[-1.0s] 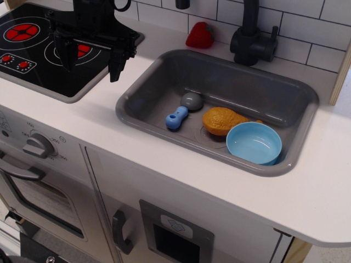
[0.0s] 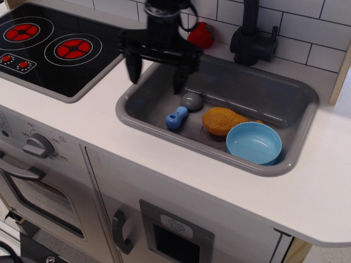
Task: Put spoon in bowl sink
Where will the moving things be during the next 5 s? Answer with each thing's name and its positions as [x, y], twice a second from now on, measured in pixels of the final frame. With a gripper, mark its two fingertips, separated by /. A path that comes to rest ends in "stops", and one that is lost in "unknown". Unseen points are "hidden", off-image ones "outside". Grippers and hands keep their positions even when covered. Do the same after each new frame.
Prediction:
gray spoon with blue handle: [184, 110] [184, 110] [184, 110] [184, 110] [184, 110] [182, 100] [176, 83] [183, 88] [207, 106] [239, 119] [251, 133]
black gripper: [135, 83]/[177, 94] [145, 100]/[182, 114] [154, 117]/[187, 135] [153, 119]/[184, 137] [159, 124]/[184, 138] [159, 117]/[177, 126] [153, 103]/[173, 111] [160, 108]/[179, 118] [183, 123]/[200, 138] [215, 132]/[234, 147] [230, 142]/[248, 157]

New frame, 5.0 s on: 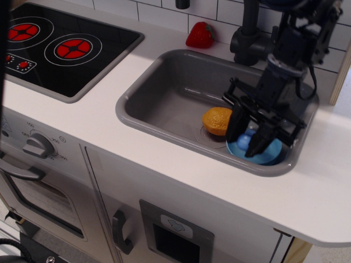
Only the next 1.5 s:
gray spoon with blue handle: [251, 133] [251, 139] [248, 144] [248, 144]
black gripper: [230, 142]/[248, 157] [229, 145]/[251, 161] [222, 139]/[257, 165] [217, 122]/[257, 150]

